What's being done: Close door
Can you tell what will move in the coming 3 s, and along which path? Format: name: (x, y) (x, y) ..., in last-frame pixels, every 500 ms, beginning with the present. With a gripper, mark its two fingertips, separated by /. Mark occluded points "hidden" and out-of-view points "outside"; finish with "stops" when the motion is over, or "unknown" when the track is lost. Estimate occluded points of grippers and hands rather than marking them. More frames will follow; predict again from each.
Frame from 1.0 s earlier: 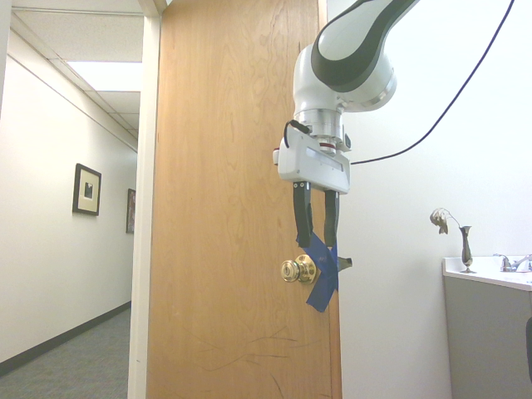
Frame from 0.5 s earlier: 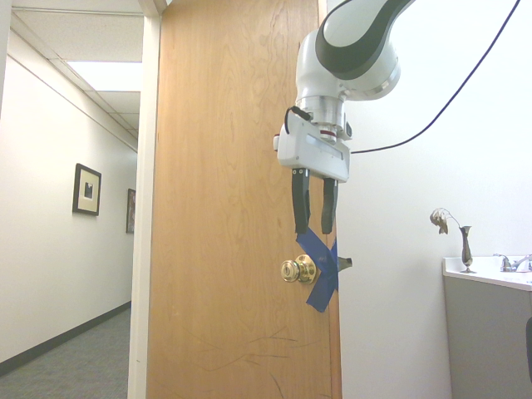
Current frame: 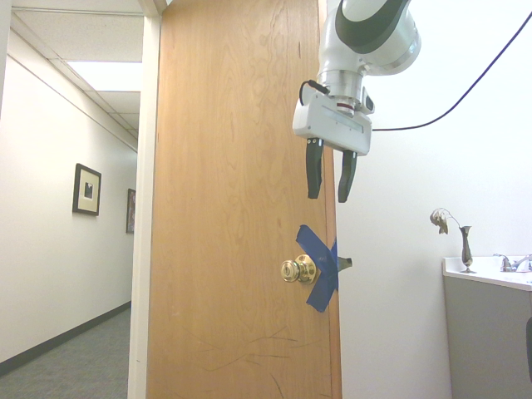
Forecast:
wooden door: (244, 202) (244, 202) (248, 202) (251, 203) (254, 203) (254, 203) (232, 202)
robot gripper: (313, 198)/(343, 201) (327, 179)/(358, 183) (350, 164)/(380, 170) (372, 150)/(402, 156) (389, 144)/(419, 151) (383, 172)/(413, 177) (317, 200)/(345, 203)

